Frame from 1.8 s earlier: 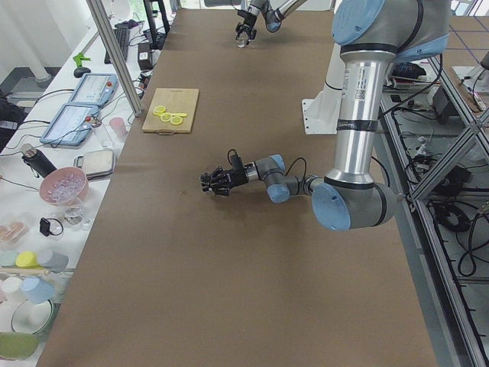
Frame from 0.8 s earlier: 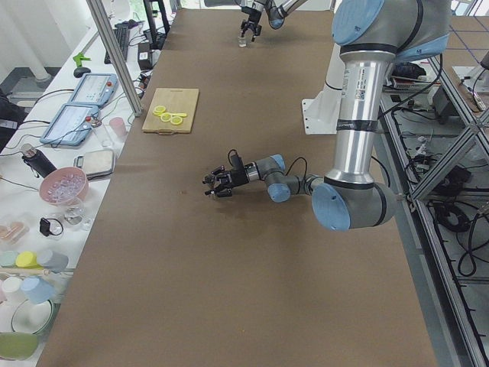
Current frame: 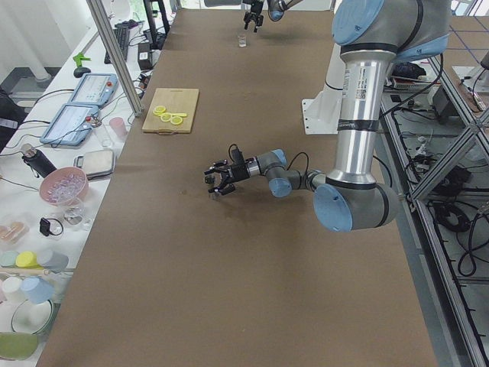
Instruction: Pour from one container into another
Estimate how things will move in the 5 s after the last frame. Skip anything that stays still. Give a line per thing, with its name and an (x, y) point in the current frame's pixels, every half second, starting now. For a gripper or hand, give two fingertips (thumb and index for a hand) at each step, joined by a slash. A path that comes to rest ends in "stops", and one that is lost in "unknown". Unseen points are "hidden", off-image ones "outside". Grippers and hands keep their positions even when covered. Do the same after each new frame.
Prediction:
robot's left gripper: (208, 191)/(205, 174) (211, 188)/(207, 172) (215, 175)/(211, 159) (216, 163)/(213, 149) (214, 132)/(216, 121) (212, 111)/(220, 104) (206, 113)/(218, 106) (190, 128)/(206, 120) (176, 166)/(193, 151) (193, 214)/(206, 193) (224, 248)/(232, 223)
robot's right gripper: (254, 33)/(246, 31) (256, 33)/(248, 30) (253, 31)/(248, 28) (252, 30)/(248, 27) (252, 29)/(250, 26) (253, 27)/(253, 22) (253, 18)/(253, 11) (254, 16)/(254, 9) (254, 15)/(254, 9) (250, 15)/(252, 10) (248, 15)/(251, 9)

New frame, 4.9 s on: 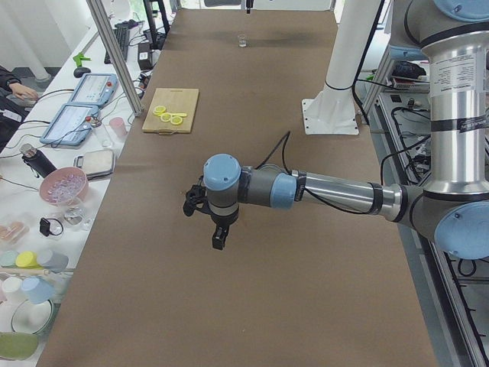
human hand: (34, 92)/(38, 97) (34, 95)/(38, 99) (35, 99)/(37, 102) (34, 100)/(35, 104) (33, 102)/(33, 107) (33, 102)/(33, 106) (34, 100)/(36, 103) (35, 99)/(38, 101) (35, 100)/(37, 102) (34, 102)/(34, 105) (33, 103)/(32, 108)
robot's left gripper: (222, 245)/(230, 220) (237, 268)/(243, 240) (245, 275)/(249, 246) (244, 277)/(249, 249) (242, 275)/(245, 246) (235, 271)/(238, 243) stops

